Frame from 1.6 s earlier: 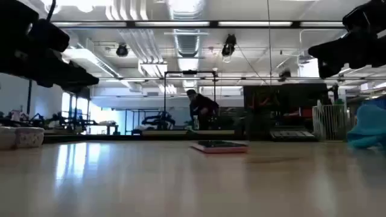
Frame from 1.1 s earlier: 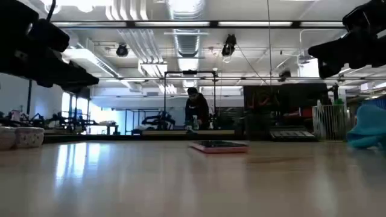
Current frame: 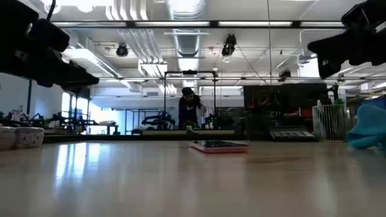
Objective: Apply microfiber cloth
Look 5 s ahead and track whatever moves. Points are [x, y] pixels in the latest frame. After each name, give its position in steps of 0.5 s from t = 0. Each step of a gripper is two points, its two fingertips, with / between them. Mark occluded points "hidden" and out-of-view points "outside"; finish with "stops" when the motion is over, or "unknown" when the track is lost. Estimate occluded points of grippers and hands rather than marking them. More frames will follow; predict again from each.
phone in pink case: [218, 146] [218, 146] [218, 146] [218, 146] [218, 146] [218, 146] [215, 146] [204, 143] [191, 130] [185, 113] [183, 92]
left gripper: [99, 81]/[99, 79] [112, 81]/[111, 78] [124, 81]/[124, 78] [137, 80]/[136, 77] [168, 108]/[173, 97] [185, 135]/[194, 114] [187, 148]/[201, 126] [184, 147]/[202, 127] [189, 145]/[203, 125] [190, 129]/[195, 118] [192, 104]/[191, 98]
right gripper: [308, 47]/[309, 45] [291, 64]/[291, 62] [275, 82]/[273, 79] [258, 99]/[256, 96] [256, 125]/[250, 115] [253, 143]/[239, 126] [237, 144]/[218, 131] [225, 144]/[209, 130] [214, 137]/[205, 121] [214, 108]/[208, 96] [204, 77]/[202, 71]

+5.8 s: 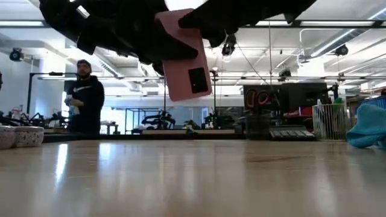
phone in pink case: [183, 55] [180, 58] [177, 54] [176, 51] [173, 48] [171, 50] [175, 74] [186, 74] [189, 72] [186, 73] [182, 75]
left gripper: [197, 54]/[190, 54] [174, 29]/[170, 37] [160, 15]/[158, 28] [173, 17]/[169, 24] [171, 14]/[167, 20] [170, 17]/[167, 22] [178, 46]/[175, 48] [190, 45]/[187, 48] [193, 44]/[189, 46] [191, 45]/[187, 47] [188, 47]/[184, 48]
right gripper: [179, 24]/[184, 27] [177, 30]/[183, 32] [175, 27]/[181, 30] [177, 25]/[183, 29] [189, 28]/[192, 32] [198, 31]/[200, 36] outside outside outside outside outside

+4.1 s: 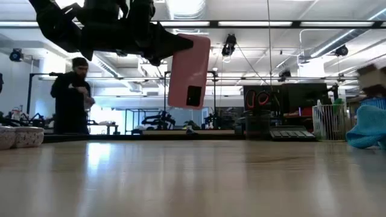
phone in pink case: [189, 72] [185, 73] [181, 75] [177, 77] [169, 77] [158, 76] [154, 75] [151, 76] [140, 74] [127, 76] [132, 65]
orange spray bottle: hidden hidden hidden hidden [308, 75] [261, 82] [212, 88] [195, 86] [180, 84] [174, 83] [173, 83]
left gripper: [193, 43]/[189, 46] [190, 45]/[186, 47] [187, 47]/[183, 49] [184, 49]/[180, 50] [177, 50]/[174, 51] [169, 51]/[166, 51] [165, 50]/[162, 51] [163, 52]/[160, 52] [152, 53]/[149, 53] [137, 53]/[134, 53] [137, 40]/[133, 42]
right gripper: outside outside outside outside [330, 0]/[312, 8] [277, 20]/[267, 20] [226, 39]/[215, 28] [209, 19]/[206, 6] [198, 16]/[195, 8] [197, 52]/[186, 34] [218, 50]/[211, 45]

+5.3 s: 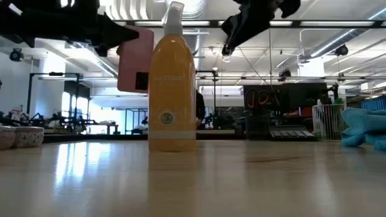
phone in pink case: [136, 60] [139, 64] [138, 68] [142, 62] [146, 56] [150, 52] [157, 43] [164, 42] [164, 46] [167, 52] [167, 52]
orange spray bottle: [173, 83] [173, 83] [173, 83] [171, 83] [170, 83] [168, 83] [162, 85] [160, 87] stops
left gripper: [139, 34]/[135, 37] [142, 42]/[138, 43] [142, 46]/[139, 48] [145, 39]/[141, 41] [147, 32]/[143, 35] [148, 27]/[145, 30] [158, 22]/[154, 24] [164, 20]/[160, 23] [161, 23]/[159, 26] [163, 28]/[161, 31] [162, 29]/[160, 32]
right gripper: [226, 53]/[223, 51] [198, 50]/[200, 47] [193, 21]/[182, 37] [184, 24]/[180, 39] [174, 26]/[178, 40] [165, 28]/[175, 40] [156, 33]/[169, 43] [153, 37]/[167, 45] [152, 37]/[168, 45] [152, 38]/[169, 46] [153, 40]/[167, 47]

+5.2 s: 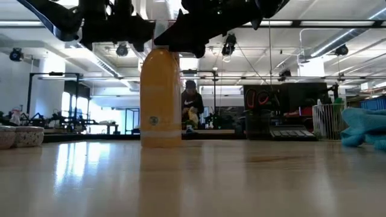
phone in pink case: [165, 51] [160, 60] [159, 65] [159, 69] [159, 69] [160, 61] [160, 62] [163, 54] [161, 60] [153, 77] [135, 87]
orange spray bottle: [160, 89] [161, 90] [161, 90] [161, 89] [161, 89] [161, 89] [162, 89] [165, 89] [165, 87] [170, 86] [171, 86]
left gripper: [160, 28]/[158, 31] [158, 39]/[156, 41] [156, 53]/[154, 52] [154, 67]/[153, 63] [154, 72]/[153, 67] [158, 62]/[158, 56] [158, 63]/[158, 58] [161, 54]/[161, 49] [159, 61]/[159, 56] [148, 79]/[149, 73] [132, 91]/[134, 84]
right gripper: [154, 42]/[166, 48] [156, 40]/[170, 49] [158, 39]/[170, 48] [160, 38]/[170, 47] [158, 39]/[169, 47] [156, 33]/[167, 44] [154, 35]/[167, 45] [154, 37]/[167, 46] [162, 28]/[171, 39] [180, 11]/[181, 25] [193, 25]/[198, 45]

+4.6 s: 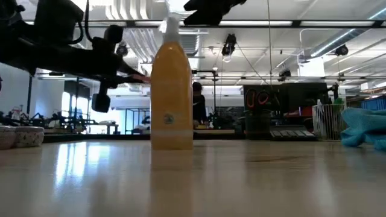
phone in pink case: [151, 80] [131, 89] [110, 98] [131, 110] [141, 107] [144, 94] [147, 81] [167, 91] [178, 106] [177, 112] [177, 114]
orange spray bottle: [171, 86] [171, 86] [170, 86] [176, 87] [184, 88] [192, 88] [200, 89] [204, 89] [204, 89] hidden hidden
blue microfiber cloth: [367, 128] [367, 128] [367, 128] [367, 128] [368, 130] [371, 132] [374, 135] [341, 119] [287, 116] [256, 121] [239, 121]
left gripper: [146, 83]/[147, 77] [128, 93]/[130, 85] [110, 102]/[114, 93] [128, 113]/[133, 105] [137, 108]/[141, 98] [139, 92]/[142, 80] [141, 76]/[142, 61] [163, 89]/[166, 73] [175, 107]/[179, 89] [173, 113]/[178, 94] [172, 116]/[178, 98]
right gripper: [184, 7]/[183, 22] [195, 30]/[201, 50] [206, 52]/[219, 79] [321, 112]/[321, 112] [370, 135]/[365, 125] [376, 132]/[372, 124] [382, 129]/[378, 123] [335, 105]/[327, 102] [264, 98]/[254, 89] [223, 102]/[213, 90] [199, 100]/[189, 90]

